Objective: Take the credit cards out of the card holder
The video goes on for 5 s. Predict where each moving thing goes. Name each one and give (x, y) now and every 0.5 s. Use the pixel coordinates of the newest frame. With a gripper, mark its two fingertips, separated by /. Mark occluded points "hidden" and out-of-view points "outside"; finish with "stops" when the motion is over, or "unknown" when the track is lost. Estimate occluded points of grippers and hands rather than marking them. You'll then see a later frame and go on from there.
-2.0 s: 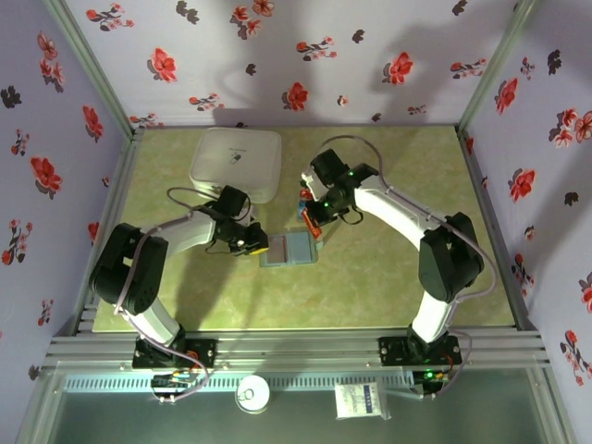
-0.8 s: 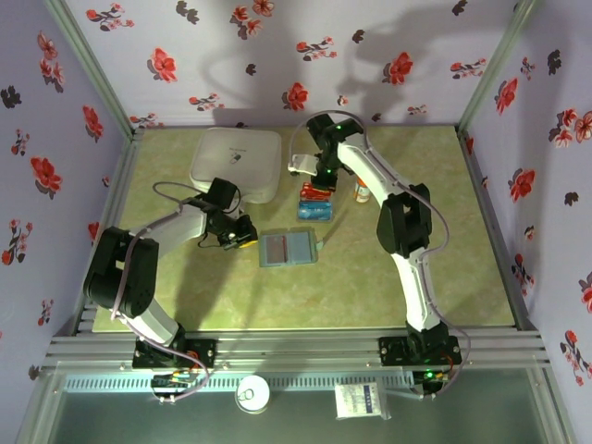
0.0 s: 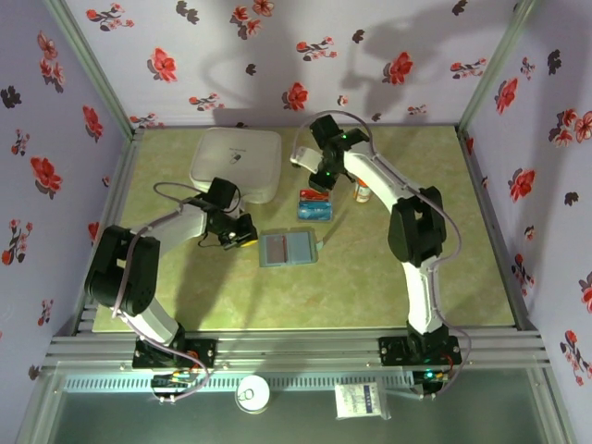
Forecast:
robot's left gripper: (254, 239)/(255, 239) (262, 242)/(262, 242) (261, 248)/(261, 248) (261, 249)/(261, 249) (260, 248)/(260, 248) (258, 244)/(258, 244) (266, 240)/(272, 237) (268, 246)/(276, 242) (272, 245)/(276, 243) (274, 244)/(278, 242) (290, 238)/(302, 233)
robot's right gripper: (313, 186)/(316, 179) (302, 205)/(304, 205) (282, 232)/(287, 233) (272, 246)/(276, 247) (277, 246)/(282, 247) (280, 246)/(285, 247) (281, 245)/(284, 247) (280, 245)/(284, 247) (279, 244)/(282, 246) (287, 236)/(292, 239) (307, 229)/(315, 232)

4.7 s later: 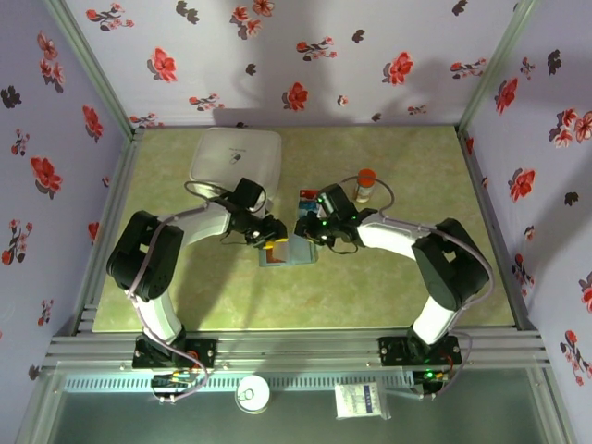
robot's left gripper: (279, 242)/(286, 238) (296, 242)/(309, 237) (296, 243)/(309, 237) (269, 239)/(276, 235) (266, 246)/(266, 246) stops
robot's right gripper: (295, 231)/(301, 234) (314, 226)/(323, 230) (313, 230)/(321, 233) (290, 237)/(295, 239) (280, 244)/(285, 246) (277, 246)/(282, 247) (273, 246)/(278, 247) (276, 245)/(281, 246) stops

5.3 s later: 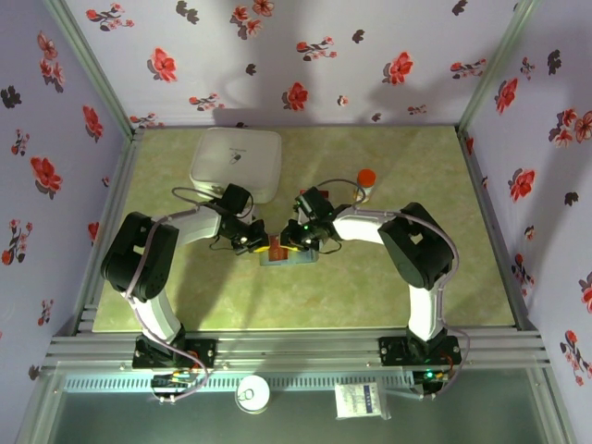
red credit card: (278, 248) (278, 248) (286, 247) (295, 242) (308, 225) (320, 200) (318, 189) (315, 192) stops
robot's right gripper: (279, 244)/(284, 246) (282, 244)/(284, 245) (289, 242)/(290, 242) (299, 237)/(300, 237) (304, 217)/(304, 217) (318, 193)/(318, 192) (317, 184)/(317, 183) (314, 187)/(314, 183) (315, 184)/(319, 175) (303, 212)/(307, 212) (279, 234)/(286, 236)

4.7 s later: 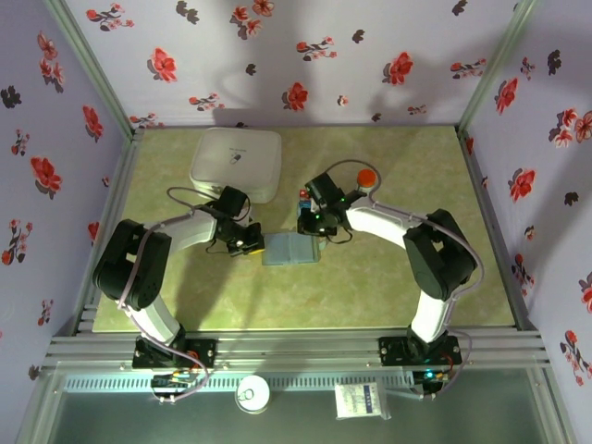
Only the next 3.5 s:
robot's left gripper: (262, 247)/(262, 247) (262, 250)/(262, 250) (262, 250)/(262, 250) (258, 248)/(258, 248) (209, 229)/(235, 221) (162, 223)/(195, 214) (159, 209)/(191, 204) (161, 207)/(193, 203)
robot's right gripper: (298, 229)/(303, 229) (272, 243)/(276, 244) (269, 249)/(274, 250) (277, 245)/(286, 246) (312, 217)/(343, 220) (379, 213)/(413, 214) (396, 201)/(428, 205) (394, 204)/(425, 208)

